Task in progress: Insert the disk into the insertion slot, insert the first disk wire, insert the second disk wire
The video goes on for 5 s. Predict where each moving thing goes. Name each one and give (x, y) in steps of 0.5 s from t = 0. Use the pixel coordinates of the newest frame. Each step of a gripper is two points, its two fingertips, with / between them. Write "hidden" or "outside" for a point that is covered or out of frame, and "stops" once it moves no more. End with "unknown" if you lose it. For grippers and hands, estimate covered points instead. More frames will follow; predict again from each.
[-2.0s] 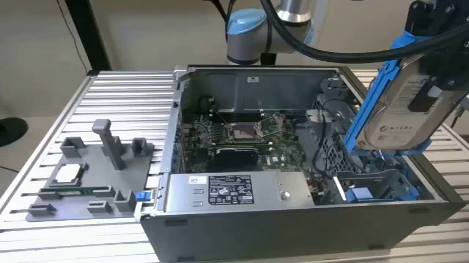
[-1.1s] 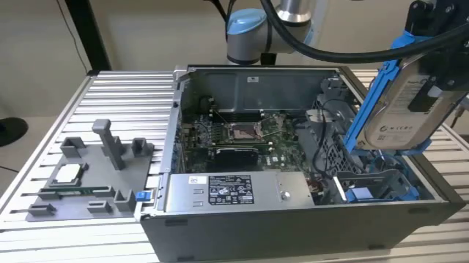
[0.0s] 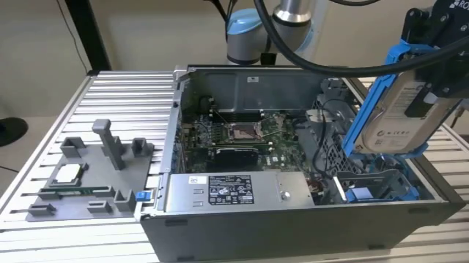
hard disk in blue caddy: (402, 104) (401, 108) (401, 111) (401, 114) (401, 115) (401, 117) (401, 118) (401, 120) (400, 123) (398, 127) (397, 131)
gripper: (408, 107)/(408, 107) (406, 110)/(406, 110) (407, 114)/(407, 114) (408, 116)/(408, 116) (408, 116)/(408, 116) (406, 114)/(406, 114) (407, 116)/(407, 116) (409, 122)/(409, 122) (408, 127)/(408, 127) (406, 132)/(406, 132) (405, 134)/(405, 134)

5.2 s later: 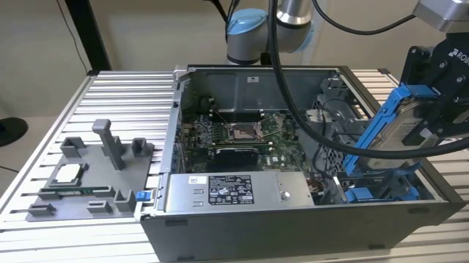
hard disk in blue caddy: (396, 132) (396, 132) (396, 134) (396, 136) (394, 140) (392, 145) (390, 147) (389, 150) (387, 153) (385, 157) (383, 162)
gripper: (405, 134)/(405, 134) (405, 134)/(405, 134) (406, 134)/(406, 134) (404, 137)/(404, 137) (402, 141)/(402, 141) (400, 145)/(400, 145) (398, 147)/(398, 147) (397, 149)/(397, 149) (395, 151)/(395, 151) (392, 155)/(392, 155) (389, 159)/(389, 159)

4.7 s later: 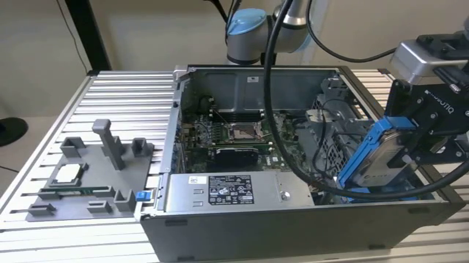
hard disk in blue caddy: (384, 159) (382, 163) (382, 164) (373, 178) (364, 193) (360, 197) stops
gripper: (390, 157)/(390, 157) (387, 161)/(387, 161) (387, 161)/(387, 161) (380, 141)/(404, 177) (377, 135)/(409, 182) (379, 132)/(412, 179) (381, 127)/(415, 175) (373, 122)/(405, 168) (366, 119)/(396, 162) (361, 115)/(389, 157) (358, 114)/(387, 154)

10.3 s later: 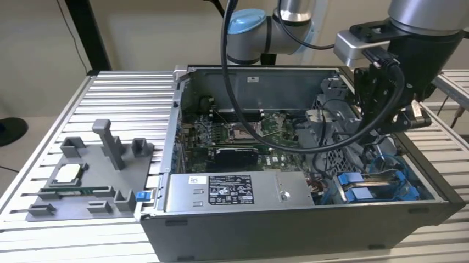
black disk wire with connector: (353, 135) (355, 137) (357, 138) (358, 139) (360, 141) (361, 142) stops
gripper: (365, 137)/(365, 137) (365, 137)/(365, 137) (368, 140)/(368, 140) (374, 146)/(374, 146) (381, 151)/(381, 151) (388, 155)/(388, 155) (396, 159)/(396, 159) (397, 160)/(397, 160) (398, 160)/(398, 160) (392, 161)/(392, 161) (392, 161)/(392, 161)

